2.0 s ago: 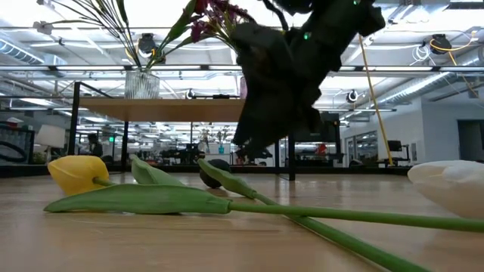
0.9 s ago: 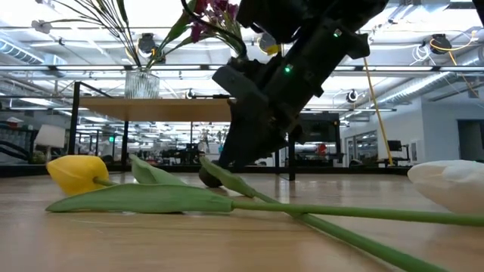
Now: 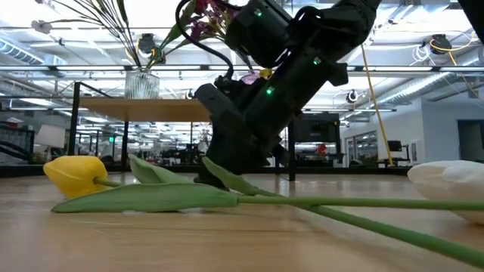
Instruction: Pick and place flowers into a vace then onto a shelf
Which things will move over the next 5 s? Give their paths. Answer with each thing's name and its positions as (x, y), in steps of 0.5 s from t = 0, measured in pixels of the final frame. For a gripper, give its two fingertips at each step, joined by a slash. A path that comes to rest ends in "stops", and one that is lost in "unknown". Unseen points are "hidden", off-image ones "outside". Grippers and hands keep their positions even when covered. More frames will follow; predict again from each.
dark purple tulip: (291, 202) hidden hidden (278, 21) (276, 21) (274, 21) (269, 23) (278, 22) stops
yellow tulip: (188, 192) (151, 156) (127, 137) stops
robot's right gripper: (217, 186)/(228, 189) (215, 111)/(215, 112) outside outside outside outside outside outside outside outside outside

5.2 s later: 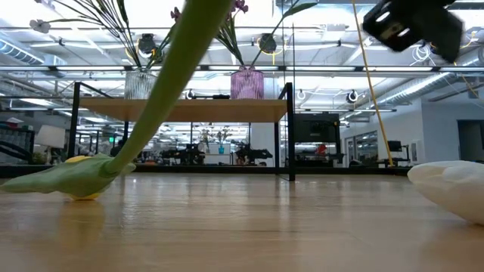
white tulip: (454, 187) (461, 186) (467, 185) hidden hidden hidden hidden (243, 26) stops
robot's right gripper: outside/(461, 37) outside/(437, 149) outside/(454, 191) (344, 23)/(342, 26) outside outside outside outside outside outside outside

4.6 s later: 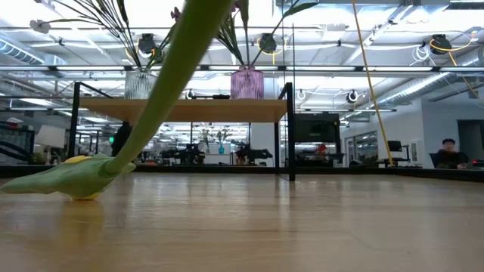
white tulip: (245, 23) (240, 23) (236, 23) (233, 23) hidden hidden hidden (233, 23) hidden hidden (233, 23)
yellow tulip: (127, 140) (127, 140) (127, 140) (127, 140) (127, 140) (127, 140) (126, 144) (128, 142) (182, 160) (250, 184) (234, 46)
robot's left gripper: outside outside outside outside outside (141, 3)/outside (145, 7)/(153, 1) (148, 11)/(156, 6) (151, 15)/(158, 12) (152, 15)/(157, 12) (147, 8)/(154, 4)
robot's right gripper: outside outside outside outside (159, 58)/(174, 94) (121, 95)/(145, 144) (114, 115)/(140, 163) (137, 157)/(161, 188) (139, 159)/(140, 161) (211, 139)/(211, 139) (228, 28)/(228, 28)

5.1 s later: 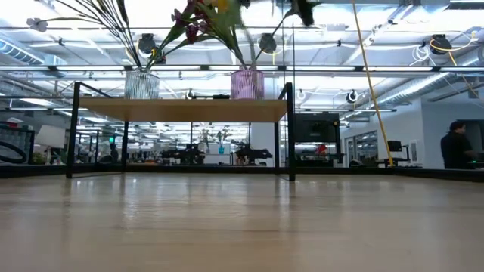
yellow tulip: (231, 19) (266, 13) (271, 11) (269, 9) (268, 6) hidden hidden hidden hidden hidden hidden
robot's left gripper: (143, 2)/outside outside outside outside outside outside outside outside outside outside outside
robot's right gripper: (237, 3)/(237, 3) outside outside outside outside outside outside outside outside outside outside

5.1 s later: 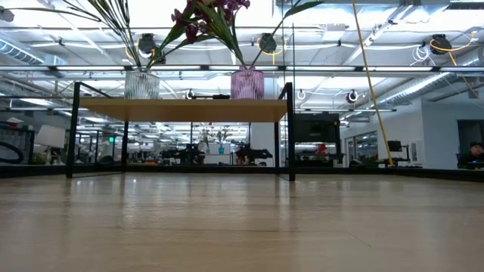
yellow tulip: hidden (249, 5) (249, 15) (250, 26) (247, 24) (244, 22) (243, 21) (245, 21) (254, 21) (267, 21) (277, 20)

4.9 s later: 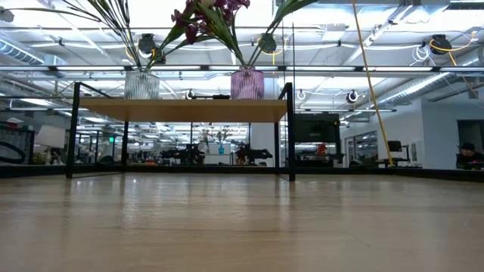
robot's right gripper: outside outside outside outside outside outside outside/(386, 3) (395, 37)/(383, 45) (407, 27)/(390, 39) stops

